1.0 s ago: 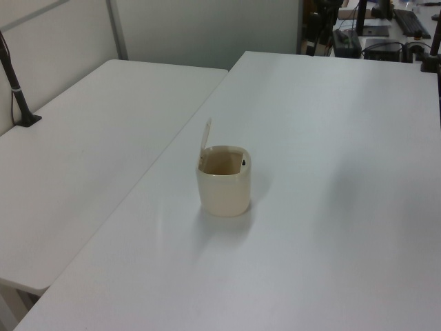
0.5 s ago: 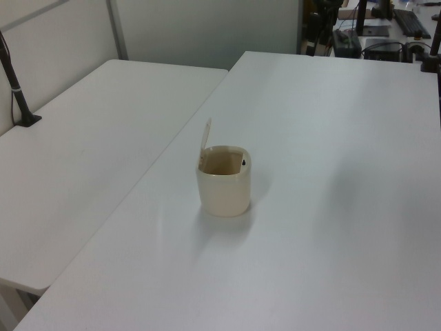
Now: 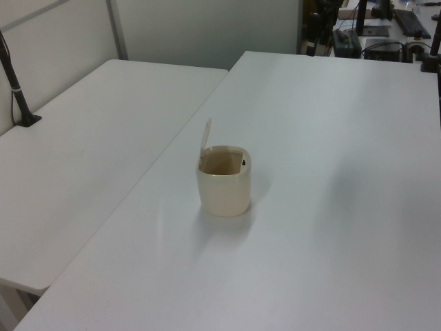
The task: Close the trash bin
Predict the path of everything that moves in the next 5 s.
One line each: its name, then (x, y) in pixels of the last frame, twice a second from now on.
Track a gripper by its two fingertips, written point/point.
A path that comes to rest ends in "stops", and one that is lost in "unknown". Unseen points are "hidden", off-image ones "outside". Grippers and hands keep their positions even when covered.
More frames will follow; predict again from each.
cream trash bin lid: (205, 140) (205, 140) (205, 140) (205, 140) (205, 140) (205, 140) (205, 140) (205, 140) (206, 140) (210, 144) (218, 153)
gripper: (323, 46)/(310, 56) (327, 49)/(316, 60) (313, 51)/(289, 57) (278, 62)/(244, 54) (228, 73)/(220, 69) (207, 96)/(207, 96) (202, 117)/(201, 117) (201, 120)/(200, 119) (201, 122)/(200, 122) (207, 129)/(207, 129) (225, 150)/(225, 150)

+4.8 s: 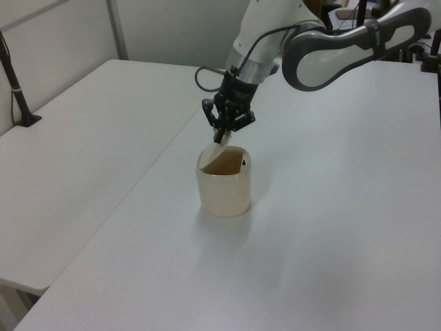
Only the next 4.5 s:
cream trash bin lid: (214, 149) (222, 159) stops
gripper: (216, 140)/(215, 140) (231, 158)/(230, 158) (234, 163)/(234, 163) (238, 151)/(238, 151) (268, 102)/(268, 103) (308, 63)/(308, 63) (329, 49)/(328, 49) (326, 51)/(324, 52) (343, 29)/(332, 40) (342, 35)/(329, 45)

